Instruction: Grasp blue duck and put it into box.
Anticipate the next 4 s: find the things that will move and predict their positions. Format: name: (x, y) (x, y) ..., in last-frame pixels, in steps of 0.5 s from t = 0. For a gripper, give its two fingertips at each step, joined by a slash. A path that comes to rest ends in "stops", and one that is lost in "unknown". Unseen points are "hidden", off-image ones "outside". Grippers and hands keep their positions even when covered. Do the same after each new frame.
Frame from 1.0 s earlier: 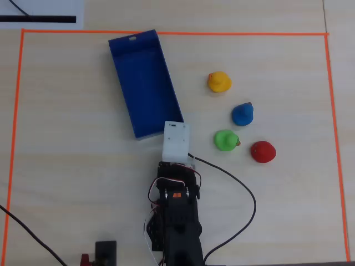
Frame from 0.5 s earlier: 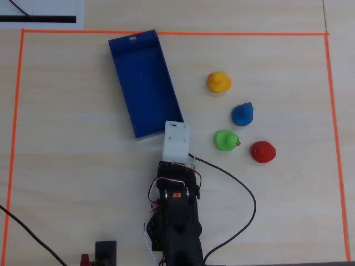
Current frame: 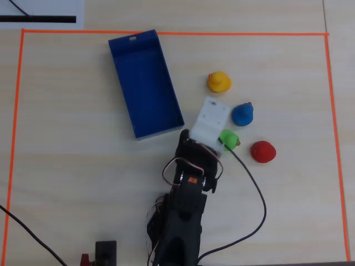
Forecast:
blue rubber duck: (242, 114) (242, 114) (242, 114) (242, 114) hidden (175, 85) hidden (145, 95) (143, 95)
gripper: (201, 136)/(192, 132) (282, 106)/(266, 89) (269, 106)/(254, 91) (257, 114)/(242, 101) (246, 114)/(243, 111) (203, 81)/(200, 78) (124, 97)/(120, 95) (157, 86)/(146, 78) (180, 111)/(173, 107)

